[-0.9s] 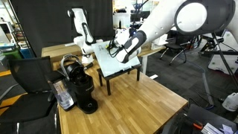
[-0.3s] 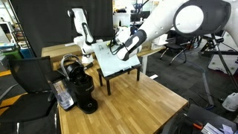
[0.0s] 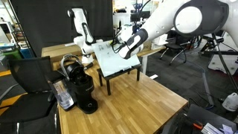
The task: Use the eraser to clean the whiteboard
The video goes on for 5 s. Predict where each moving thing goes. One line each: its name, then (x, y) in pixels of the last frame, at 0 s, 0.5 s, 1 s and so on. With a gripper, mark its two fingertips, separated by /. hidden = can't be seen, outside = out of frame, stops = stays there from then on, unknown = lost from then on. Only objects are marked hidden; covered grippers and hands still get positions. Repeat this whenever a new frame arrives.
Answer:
yellow eraser: (111, 43) (114, 42) (113, 43) (108, 47) (108, 50) (108, 54) (113, 60) (119, 66) (124, 66) (128, 64) (133, 63)
gripper: (115, 42)/(111, 44) (117, 41)/(113, 44) (116, 42)/(112, 45) (112, 46)/(108, 49) (109, 48)/(106, 51) (109, 52)/(105, 55) (115, 59)/(112, 62) (121, 63)/(118, 67) (124, 64)/(121, 67) (128, 62)/(125, 65) (134, 60)/(130, 62)

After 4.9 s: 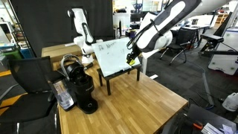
yellow eraser: (131, 62) (138, 64) (140, 66) (140, 69) (139, 81) (138, 88) (138, 91) (138, 93) stops
gripper: (132, 60)/(128, 62) (138, 61)/(135, 64) (141, 64)/(138, 67) (141, 67)/(138, 70) (140, 80)/(137, 83) (139, 86)/(136, 90) (138, 89)/(136, 93) (138, 90)/(135, 94) (138, 88)/(134, 95) (136, 84)/(132, 91) (136, 83)/(132, 90)

